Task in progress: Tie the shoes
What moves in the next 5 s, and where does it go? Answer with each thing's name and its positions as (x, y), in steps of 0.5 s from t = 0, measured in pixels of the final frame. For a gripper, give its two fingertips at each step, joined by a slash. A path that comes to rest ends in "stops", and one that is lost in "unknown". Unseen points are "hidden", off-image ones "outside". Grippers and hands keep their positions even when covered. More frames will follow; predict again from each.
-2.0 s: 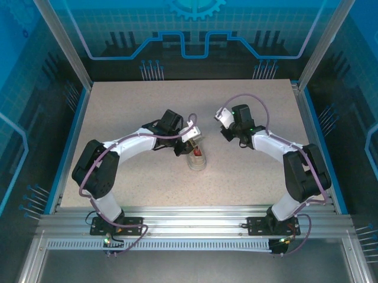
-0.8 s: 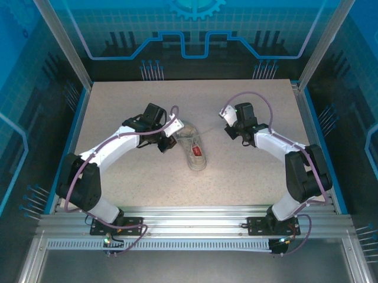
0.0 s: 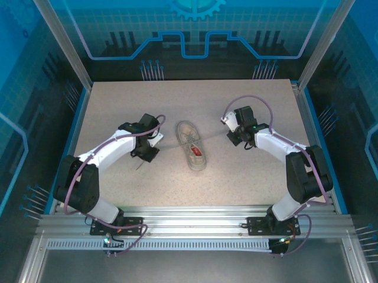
robot's left gripper: (147, 156)/(147, 156) (144, 158)/(144, 158) (147, 140)/(147, 140) (145, 146)/(145, 146) (143, 151)/(143, 151) (147, 145)/(156, 151) (170, 150)/(173, 159) (176, 144)/(178, 152) (174, 143)/(174, 143) (184, 138)/(184, 138) (187, 142)/(187, 142)
robot's right gripper: (234, 132)/(234, 132) (239, 131)/(239, 131) (244, 134)/(244, 134) (250, 142)/(250, 142) (252, 148)/(252, 148) (240, 138)/(249, 133) (210, 153)/(215, 146) (206, 149)/(211, 143) (205, 149)/(210, 144) (201, 149)/(206, 146) (196, 166)/(201, 160)

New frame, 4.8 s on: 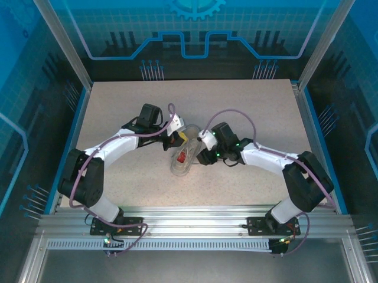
beige lace-up sneaker: (187, 150) (186, 150) (188, 154) (190, 158) stops
robot's left gripper: (187, 140)/(187, 140) (183, 139)/(183, 139) (183, 141)/(183, 141) (188, 145)/(188, 145) (189, 147)/(189, 147) (190, 149)/(190, 149) (191, 147)/(191, 147) (190, 146)/(191, 148) (184, 140)/(187, 146) (187, 146)/(188, 149) (188, 149)/(188, 149)
robot's right gripper: (198, 157)/(203, 153) (193, 170)/(198, 163) (201, 166)/(201, 166) (213, 156)/(213, 156) (214, 154)/(214, 154) (205, 159)/(211, 152) (183, 160)/(190, 151) (186, 152)/(186, 152) (185, 153)/(185, 153) (185, 155)/(185, 155) (185, 160)/(190, 152)

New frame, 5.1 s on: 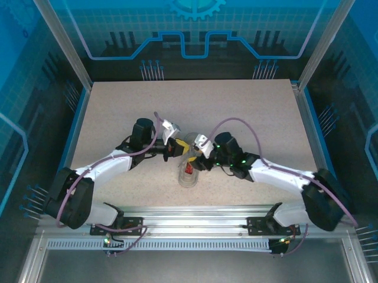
robot's right gripper: (190, 159)/(196, 150) (206, 168)/(210, 157) (205, 174)/(207, 162) (205, 167)/(205, 167) (208, 142)/(208, 142) (182, 134)/(184, 129) (177, 134)/(181, 126) (211, 152)/(217, 150) (207, 169)/(212, 167) (202, 152)/(208, 145) (193, 151)/(195, 142)

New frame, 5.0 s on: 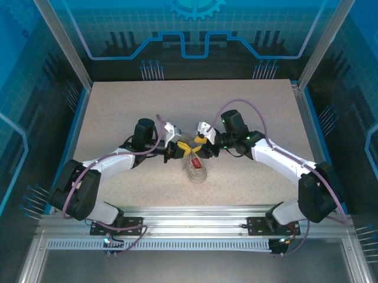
robot's left gripper: (190, 150)/(190, 150) (190, 151)/(190, 151) (189, 150)/(189, 150) (179, 139)/(181, 149) (178, 143)/(179, 151) (181, 148)/(181, 156) (177, 155)/(177, 155) (174, 158)/(180, 165) (172, 155)/(173, 166) (177, 149)/(178, 158) (177, 155)/(177, 155)
robot's right gripper: (194, 151)/(196, 142) (193, 153)/(194, 145) (191, 153)/(191, 151) (192, 153)/(192, 153) (192, 153)/(192, 153) (192, 153)/(192, 153) (192, 152)/(192, 152) stops

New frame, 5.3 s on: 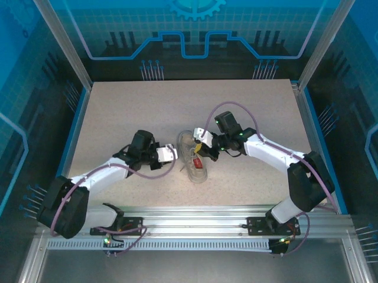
robot's left gripper: (170, 152)/(171, 157) (177, 130)/(182, 132) (179, 140)/(185, 140) (178, 140)/(184, 141) (176, 141)/(176, 141) (174, 144)/(174, 144) (197, 169)/(197, 169) (213, 164)/(216, 175) (186, 142)/(192, 153) (182, 146)/(187, 153) (187, 150)/(189, 155)

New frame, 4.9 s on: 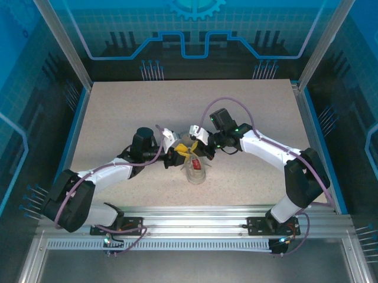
robot's right gripper: (192, 151)/(192, 151) (192, 153)/(192, 153) (192, 154)/(192, 154) (194, 155)/(196, 147) (195, 150)/(196, 148) (192, 154)/(193, 153) (192, 156)/(193, 154) (193, 159)/(194, 156) (192, 159)/(192, 158) (199, 155)/(199, 155) (201, 154)/(201, 154)

